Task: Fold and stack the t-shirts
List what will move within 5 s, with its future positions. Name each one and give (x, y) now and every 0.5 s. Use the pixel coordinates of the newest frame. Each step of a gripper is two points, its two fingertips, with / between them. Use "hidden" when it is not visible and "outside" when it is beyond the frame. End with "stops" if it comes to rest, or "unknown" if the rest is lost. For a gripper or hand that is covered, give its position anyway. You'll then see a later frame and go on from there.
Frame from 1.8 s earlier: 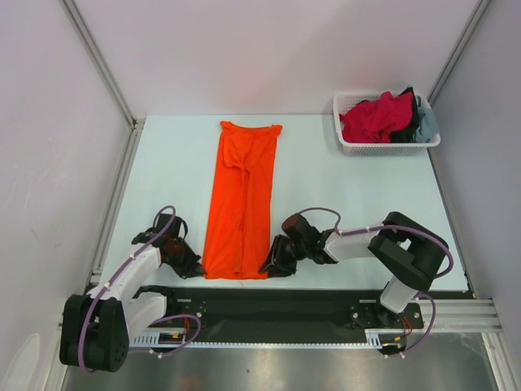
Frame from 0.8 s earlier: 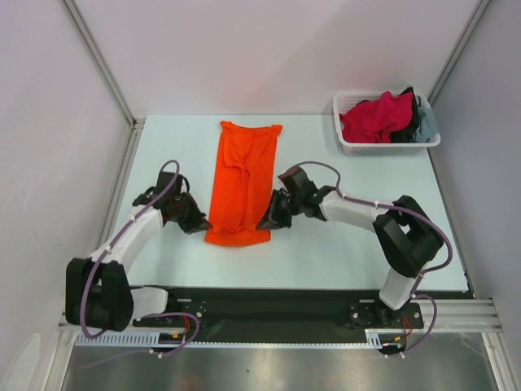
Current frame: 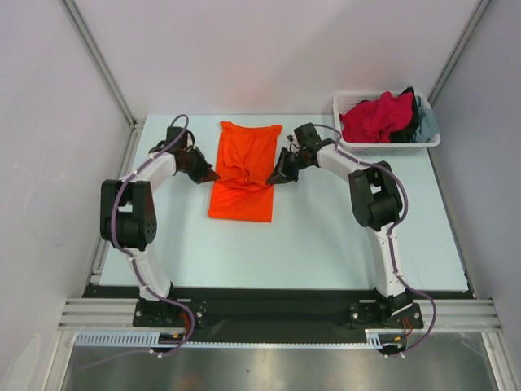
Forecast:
robot's left gripper: (219, 178)/(219, 178) (220, 168)/(220, 168) (205, 151)/(215, 144) (233, 184)/(237, 181) (241, 182)/(244, 180) (234, 165)/(235, 163) (223, 154)/(228, 149) (230, 188)/(233, 185) (224, 198)/(228, 195) (226, 186)/(230, 183) (220, 205)/(223, 202)
robot's right gripper: (267, 184)/(267, 184) (266, 173)/(266, 173) (275, 147)/(282, 154) (258, 182)/(262, 184) (254, 184)/(254, 184) (267, 163)/(267, 163) (278, 155)/(278, 155) (244, 180)/(244, 180) (261, 211)/(261, 211) (253, 197)/(253, 197) (261, 213)/(261, 213)

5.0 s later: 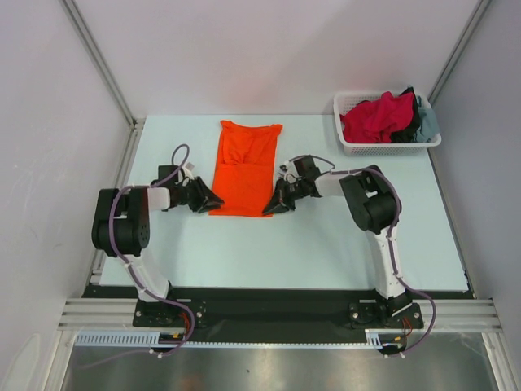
orange t-shirt: (245, 170) (245, 170) (245, 170) (245, 170) (245, 170) (245, 170) (245, 170) (245, 170) (245, 170) (247, 171) (255, 189)
robot's left gripper: (219, 206)/(223, 202) (205, 218)/(213, 210) (206, 228)/(210, 216) (206, 219)/(208, 210) (206, 215)/(208, 206) (208, 216)/(210, 206) (207, 218)/(210, 207) (209, 215)/(210, 209) (210, 214)/(210, 214) (213, 213)/(213, 213) (221, 234)/(221, 234)
robot's right gripper: (264, 213)/(264, 213) (284, 217)/(292, 223) (263, 209)/(269, 218) (266, 210)/(271, 219) (266, 210)/(270, 218) (266, 209)/(270, 217) (267, 208)/(271, 216) (267, 208)/(271, 216) (268, 208)/(271, 216) (272, 212)/(272, 212) (287, 232)/(287, 232)

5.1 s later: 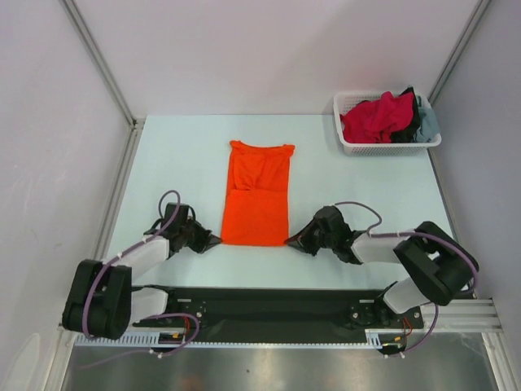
orange t-shirt: (257, 195) (264, 215) (266, 203) (266, 194) (266, 190) (267, 188) (267, 188) (267, 188) (267, 187) (268, 185) (268, 183)
robot's left gripper: (220, 240)/(220, 240) (218, 258)/(218, 258) (221, 226)/(221, 226) (237, 176)/(237, 176) (239, 158)/(239, 158) (242, 160)/(242, 160) (234, 145)/(240, 140) (256, 158)/(259, 155) (259, 171)/(260, 169) (252, 155)/(254, 152) (234, 148)/(239, 144)
robot's right gripper: (287, 242)/(287, 242) (288, 264)/(288, 264) (296, 237)/(296, 237) (294, 181)/(294, 181) (297, 171)/(297, 171) (296, 166)/(296, 166) (301, 146)/(306, 151) (287, 167)/(288, 168) (278, 174)/(278, 174) (282, 163)/(282, 163) (287, 143)/(294, 148)

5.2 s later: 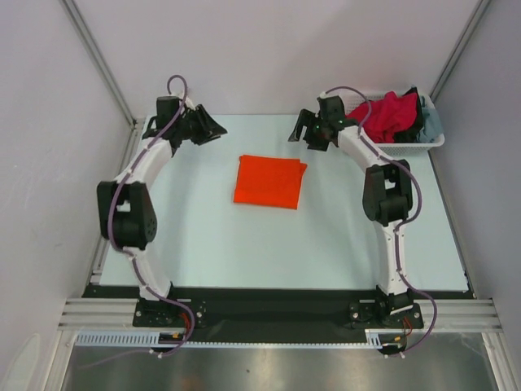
orange t-shirt: (269, 182) (268, 181) (268, 181) (267, 181) (272, 186) (322, 206) (388, 232) (405, 244) (411, 250) (414, 253) (416, 253)
robot's left gripper: (221, 136)/(227, 132) (224, 191)/(231, 188) (220, 193)/(227, 190) (219, 196)/(227, 193) (217, 203)/(224, 200) (234, 218)/(241, 217) (240, 225)/(246, 224) (240, 228)/(247, 227) (239, 230)/(246, 230) (239, 231)/(246, 230) (238, 248)/(243, 247)
robot's right gripper: (290, 141)/(308, 148) (292, 159)/(312, 166) (287, 169)/(305, 174) (288, 166)/(297, 171) (299, 175)/(299, 175) (357, 208)/(357, 208) (425, 250)/(425, 250) (444, 266)/(444, 266) (445, 278)/(445, 278) (459, 246)/(465, 275) (365, 203)/(390, 222)

